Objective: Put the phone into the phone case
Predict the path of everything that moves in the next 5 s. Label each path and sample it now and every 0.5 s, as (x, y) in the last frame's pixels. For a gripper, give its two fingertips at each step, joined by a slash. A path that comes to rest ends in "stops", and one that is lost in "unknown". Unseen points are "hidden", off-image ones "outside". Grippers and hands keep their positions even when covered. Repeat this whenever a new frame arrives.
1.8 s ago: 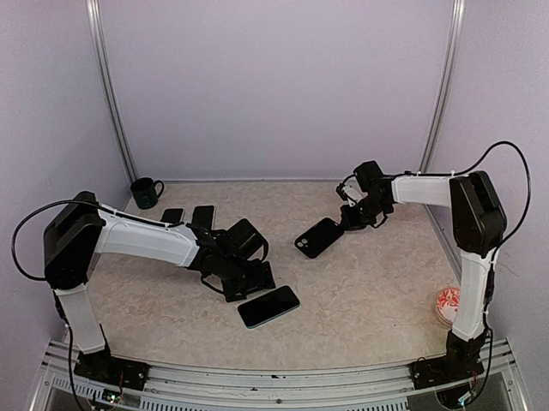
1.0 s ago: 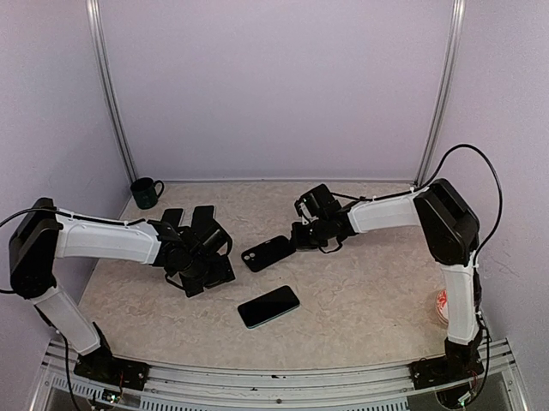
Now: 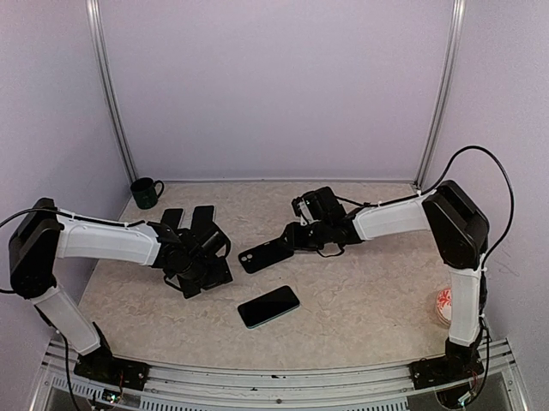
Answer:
black phone with teal edge: (269, 307) (269, 307) (269, 307) (269, 307) (276, 308) (286, 309) (292, 312) (296, 315) (304, 313) (309, 311) (309, 311)
robot's left gripper: (200, 290)/(228, 279) (204, 296)/(233, 287) (199, 294)/(228, 291) (204, 300)/(233, 305) (226, 304)/(253, 314) (261, 306)/(287, 316) (276, 309)/(301, 319) (280, 315)/(304, 324) (284, 317)/(308, 323) (286, 309)/(311, 310) (243, 277)/(270, 276)
robot's right gripper: (280, 242)/(291, 243) (284, 244)/(295, 245) (278, 249)/(288, 250) (284, 238)/(294, 239) (306, 255)/(332, 253) (326, 297)/(352, 292) (326, 318)/(351, 319) (300, 305)/(325, 313) (293, 294)/(318, 303) (310, 267)/(336, 274) (300, 298)/(334, 294)

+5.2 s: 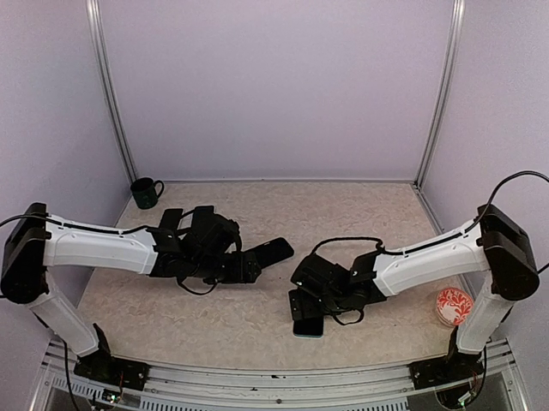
black phone with teal edge: (309, 311) (309, 311) (307, 310) (299, 306) (286, 298) (284, 301) (284, 301) (284, 301) (284, 301) (284, 299) (285, 296)
robot's left gripper: (232, 273)/(260, 271) (225, 267)/(253, 264) (224, 266)/(252, 264) (223, 266)/(251, 263) (214, 276)/(243, 274) (225, 287)/(250, 285) (226, 288)/(250, 284) (224, 285)/(247, 281) (224, 285)/(247, 281) (224, 284)/(247, 280) (229, 290)/(251, 286)
robot's right gripper: (292, 305)/(328, 301) (289, 309)/(326, 306) (292, 309)/(324, 307) (281, 305)/(308, 296) (271, 303)/(288, 285) (268, 299)/(280, 277) (265, 303)/(283, 273) (278, 318)/(296, 290) (284, 319)/(300, 294) (285, 316)/(298, 296) (289, 313)/(302, 291)

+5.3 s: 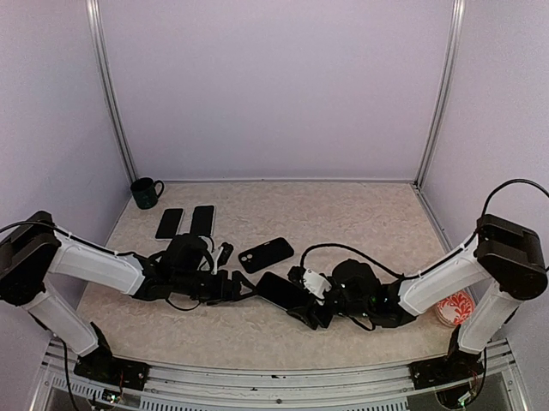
black phone with teal edge: (285, 294) (282, 295) (279, 296) (277, 297) (273, 299) (261, 263) (254, 255) (261, 251) (270, 251) (274, 250) (278, 249)
robot's left gripper: (237, 295)/(257, 291) (251, 297)/(267, 291) (258, 296)/(267, 291) (263, 295)/(264, 294) (260, 295)/(261, 294) (245, 257)/(246, 256) (239, 253)/(239, 253) (248, 249)/(248, 249) (256, 248)/(256, 248) (257, 248)/(257, 248) (253, 243)/(255, 242)
robot's right gripper: (288, 312)/(300, 289) (282, 319)/(293, 295) (279, 320)/(290, 295) (278, 318)/(289, 293) (279, 303)/(299, 268) (297, 267)/(315, 244) (292, 260)/(299, 250) (282, 250)/(286, 247) (280, 252)/(278, 252) stops

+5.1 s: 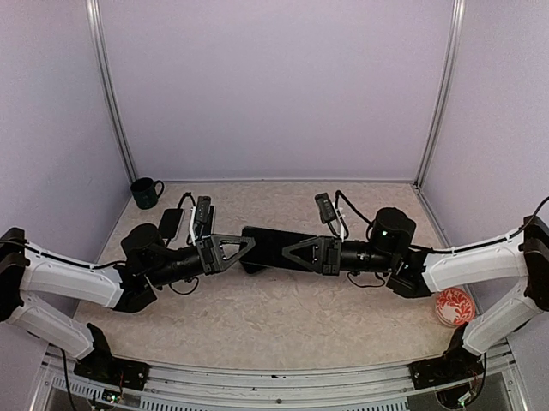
black phone case: (266, 255) (266, 255) (266, 255) (266, 255) (270, 260) (273, 267) (282, 287) (278, 288) stops
black phone with teal edge: (279, 249) (311, 237) (323, 243) (325, 246) (325, 246) (319, 248) (309, 265) (306, 275) (296, 278) (291, 279) (288, 280)
robot's left gripper: (250, 243)/(254, 241) (239, 249)/(252, 241) (237, 264)/(252, 256) (238, 269)/(249, 264) (242, 266)/(245, 264) (245, 268)/(246, 268) (254, 285)/(255, 285) (247, 288)/(252, 287) (240, 281)/(250, 278) (233, 284)/(252, 273) (240, 282)/(260, 268)
robot's right gripper: (284, 251)/(284, 250) (317, 234)/(318, 233) (323, 246)/(324, 246) (324, 246)/(325, 246) (324, 246)/(325, 246) (320, 247)/(321, 247) (308, 266)/(309, 266) (304, 277)/(305, 277) (295, 280)/(296, 280) (288, 280)/(289, 281) (286, 281)/(287, 282)

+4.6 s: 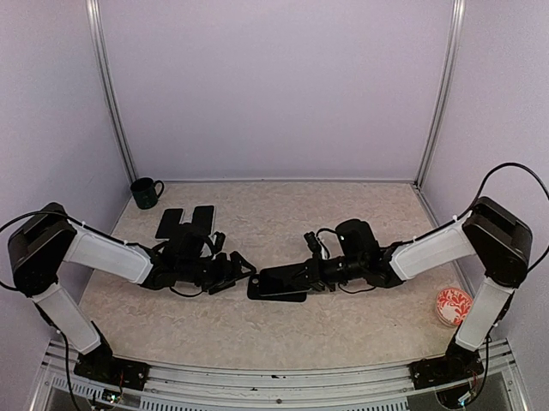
black phone with teal edge: (290, 279) (288, 279) (286, 280) (286, 283) (285, 284) (283, 285) (282, 284) (280, 283) (276, 280) stops
robot's left gripper: (234, 282)/(255, 270) (241, 283)/(261, 269) (245, 285)/(264, 271) (246, 287)/(265, 273) (247, 288)/(266, 273) (247, 288)/(266, 274) (247, 289)/(267, 275) (248, 288)/(268, 275) (246, 286)/(266, 272) (244, 283)/(264, 269) (238, 281)/(259, 267)
robot's right gripper: (288, 280)/(289, 280) (286, 281)/(287, 282) (287, 279)/(288, 280) (286, 283)/(286, 283) (285, 285)/(286, 285) (284, 286)/(285, 287) (282, 286)/(282, 287) (279, 286)/(280, 287) (276, 283)/(276, 284) stops

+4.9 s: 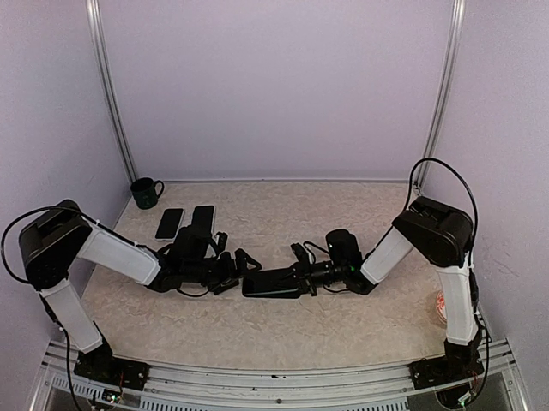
robot's left gripper: (238, 281)/(260, 267) (244, 279)/(265, 265) (247, 278)/(270, 265) (245, 284)/(268, 272) (240, 285)/(263, 271) (245, 289)/(265, 276) (251, 290)/(269, 277) (254, 288)/(267, 278) (254, 289)/(261, 282) (256, 287)/(261, 282) (259, 283)/(262, 280)

